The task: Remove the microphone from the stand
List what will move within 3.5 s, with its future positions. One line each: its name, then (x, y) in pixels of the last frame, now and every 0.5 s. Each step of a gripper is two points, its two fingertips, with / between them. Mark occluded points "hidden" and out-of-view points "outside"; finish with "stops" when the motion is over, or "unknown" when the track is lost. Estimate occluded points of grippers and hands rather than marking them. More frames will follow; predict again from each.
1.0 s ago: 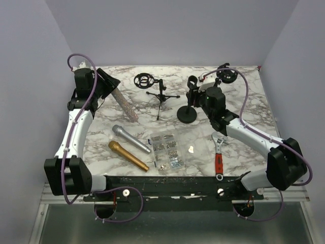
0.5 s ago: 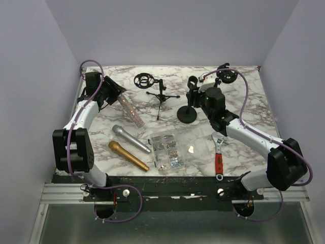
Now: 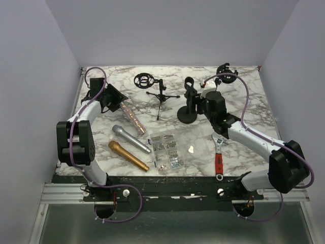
glittery rose-gold microphone: (131, 116) (135, 116) (138, 115) (150, 110) stops
robot's left gripper: (122, 104)/(126, 98) (122, 109)/(127, 102) (122, 111)/(127, 103) (121, 112)/(127, 103) (118, 100)/(125, 90) (122, 85)/(133, 85) (91, 100)/(110, 112) (72, 125)/(94, 136)
robot's right gripper: (190, 102)/(203, 99) (190, 106)/(204, 103) (192, 101)/(207, 99) (193, 101)/(208, 99) (194, 100)/(209, 98) (203, 100)/(220, 100) (229, 104)/(248, 106) (245, 107)/(265, 110)

